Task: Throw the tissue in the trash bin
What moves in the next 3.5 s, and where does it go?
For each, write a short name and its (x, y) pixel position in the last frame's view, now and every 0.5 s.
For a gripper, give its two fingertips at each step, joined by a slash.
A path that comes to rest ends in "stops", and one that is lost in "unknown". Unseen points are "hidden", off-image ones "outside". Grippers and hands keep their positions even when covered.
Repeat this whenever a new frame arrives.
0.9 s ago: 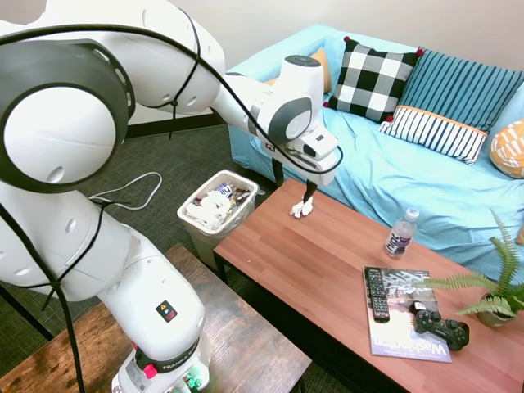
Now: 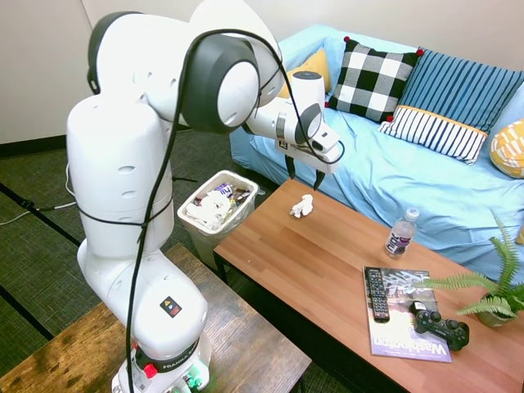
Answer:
crumpled white tissue: (302, 207) (302, 207) (302, 207) (302, 207) (302, 207) (303, 205) (270, 169) (235, 174)
robot gripper: (292, 179)/(315, 190) (293, 188)/(314, 197) (294, 197)/(314, 206) (295, 201)/(310, 209) (296, 204)/(305, 209) (298, 202)/(302, 205) (267, 166)/(269, 168) (232, 170)/(235, 173)

